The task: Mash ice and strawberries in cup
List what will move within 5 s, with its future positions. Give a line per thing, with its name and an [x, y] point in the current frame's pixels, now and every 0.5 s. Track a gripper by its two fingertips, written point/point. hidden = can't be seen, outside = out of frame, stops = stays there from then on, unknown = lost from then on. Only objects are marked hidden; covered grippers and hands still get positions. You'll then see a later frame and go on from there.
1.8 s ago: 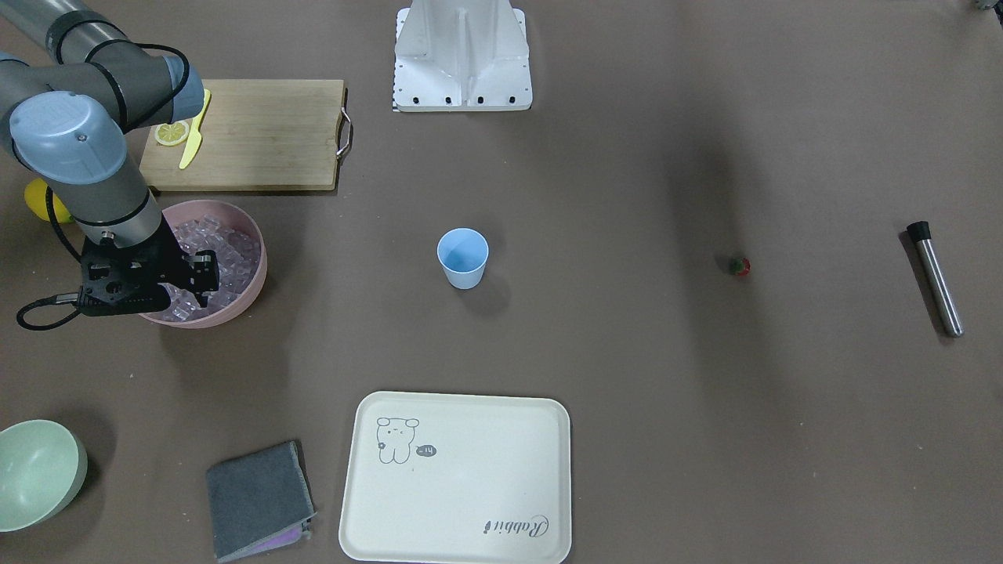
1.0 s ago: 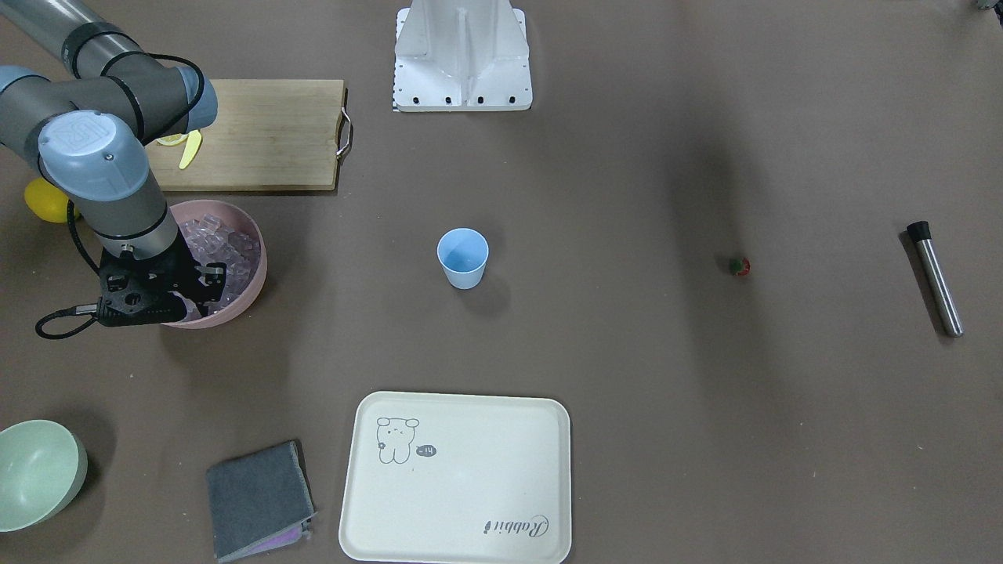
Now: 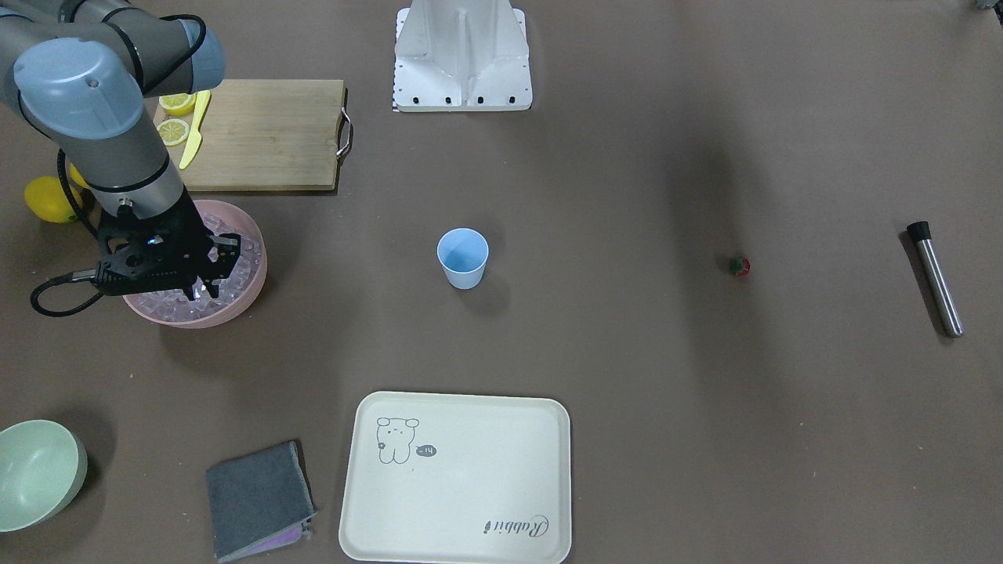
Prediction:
clear ice cube: [201, 291] [313, 263] [386, 252] [454, 243] [460, 244] [464, 247] [467, 259] stops
robot's right gripper: [213, 293]/[196, 295] [323, 265]/[306, 268] [411, 246]/[395, 248] [461, 247]/[447, 249] [477, 250]/[463, 252] [472, 248]/[456, 251] [475, 241]/[427, 249] [391, 247]/[329, 260] [293, 251]/[230, 269] [251, 265]/[191, 287] [234, 280]/[179, 303]

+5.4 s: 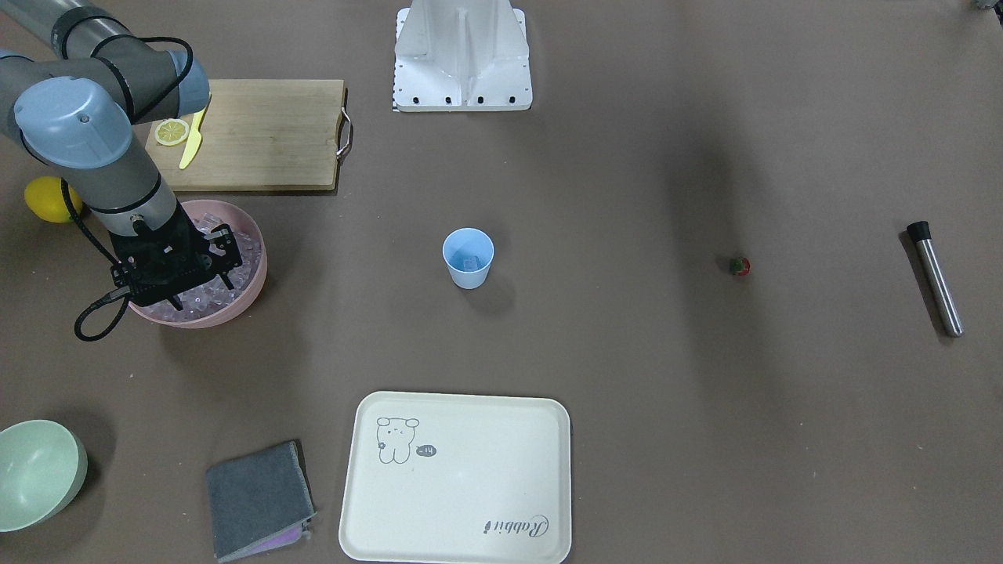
clear ice cube: [212, 280] [212, 280] [212, 280] [215, 278] [228, 270] [241, 263] [301, 252] [409, 239] [459, 239] [463, 248] [468, 257]
robot's right gripper: [229, 284]/[180, 304] [235, 281]/[194, 298] [232, 276]/[195, 291] [229, 272]/[198, 284] [222, 275]/[206, 282] [224, 262]/[208, 269] [314, 251]/[298, 257] [430, 238]/[414, 241] [473, 234]/[458, 236] [475, 234]/[460, 236] [482, 231]/[447, 237]

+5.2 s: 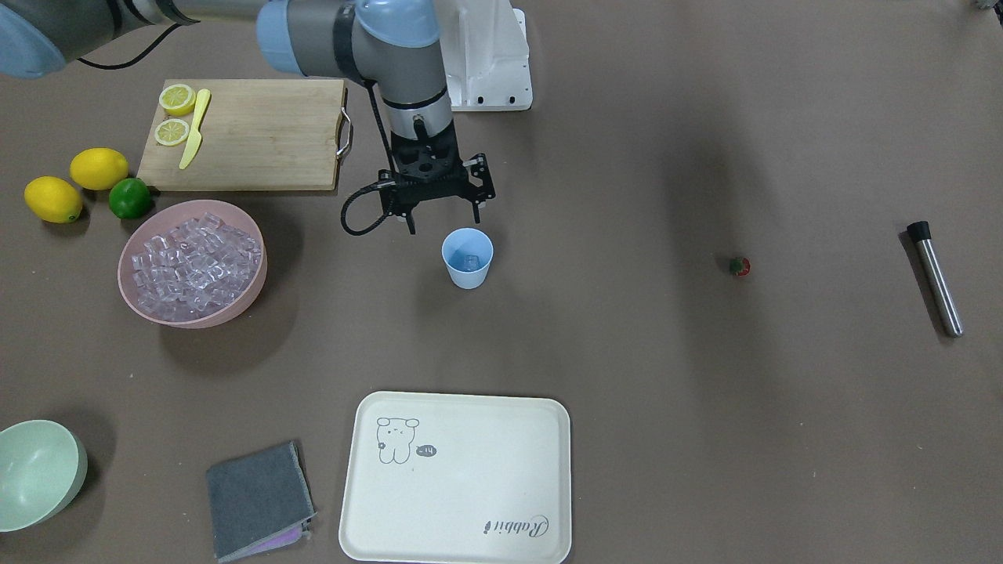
robot's right gripper: [473, 223]/[416, 232] [377, 225]/[316, 237] [278, 224]/[216, 240] [237, 225]/[176, 245] [227, 229]/[173, 248] [220, 237]/[184, 250] [214, 241]/[186, 250] [205, 244]/[177, 254] stops

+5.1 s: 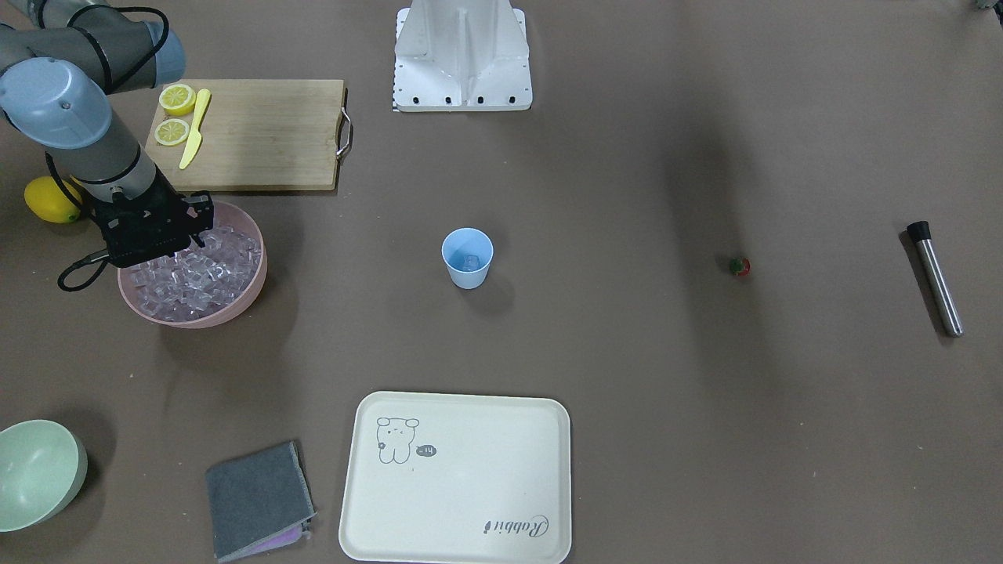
clear ice cube: [188, 251] [190, 249] hidden hidden hidden [328, 241] [398, 232] [457, 229] [466, 242] [473, 253] [475, 258]
robot's left gripper: outside outside outside outside outside outside outside outside outside outside outside/[974, 191]
robot's right gripper: [201, 242]/[172, 251] [203, 240]/[176, 248] [204, 238]/[183, 244] [203, 237]/[188, 242] [223, 239]/[209, 244] [309, 238]/[294, 242] [415, 228]/[400, 231] [473, 236]/[459, 238] [481, 248]/[468, 251] [475, 236]/[433, 246] [403, 237]/[340, 249]

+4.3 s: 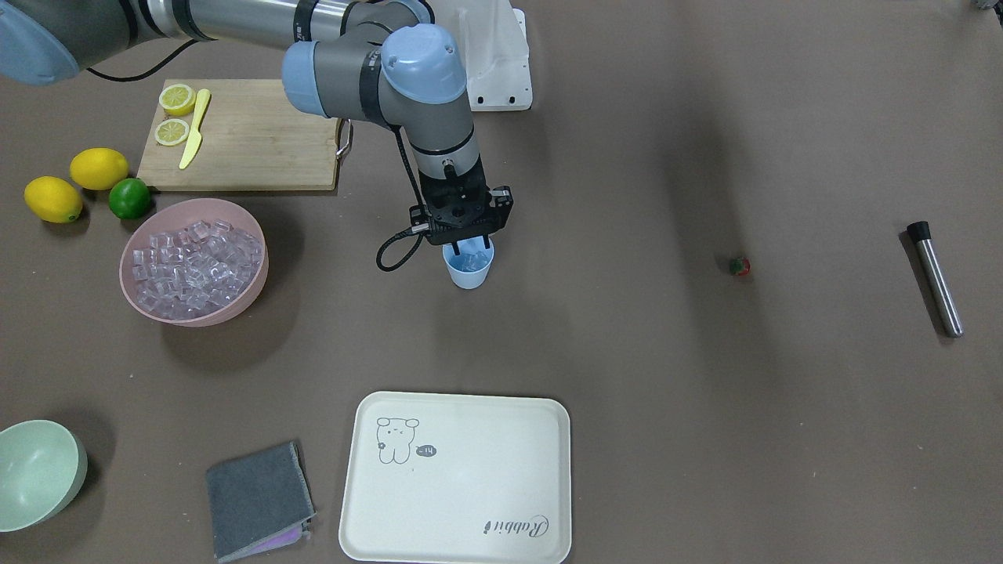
robot's left gripper: outside outside/[1001, 180] [974, 216]/[925, 205] [849, 258]/[799, 249] [759, 291]/[710, 279] [755, 289]/[710, 278] [762, 286]/[723, 276] [760, 275]/[739, 269] [762, 268]/[743, 263] [782, 257]/[732, 245] [759, 255]/[721, 245]
robot's right gripper: [479, 246]/[459, 251] [453, 229]/[393, 241] [317, 255]/[250, 270] [177, 268]/[104, 288] [57, 281]/outside outside outside stops

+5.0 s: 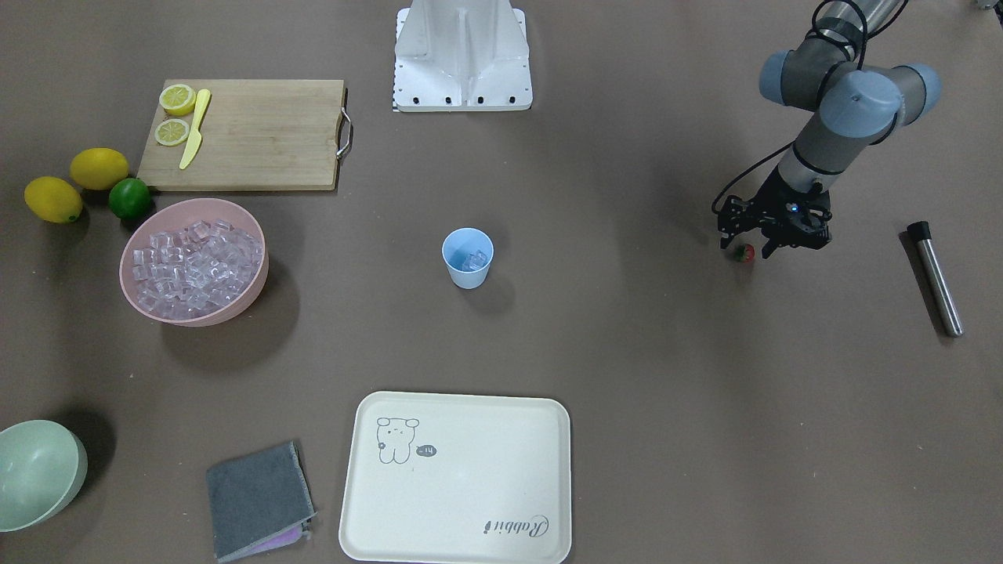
red strawberry: [743, 252] [740, 252] [738, 251] [710, 247] [659, 241] [607, 235] [544, 228] [500, 227] [467, 230] [464, 243] [461, 256]
robot's left gripper: [761, 255]/[723, 246] [747, 255]/[720, 247] [740, 254]/[724, 249] [732, 257]/[716, 251] [689, 253]/[672, 248] [620, 238]/[602, 234] [549, 229]/[531, 226] [503, 220]/[485, 217] [477, 232]/[460, 229] [477, 239]/[458, 235] [513, 236]/[459, 225]

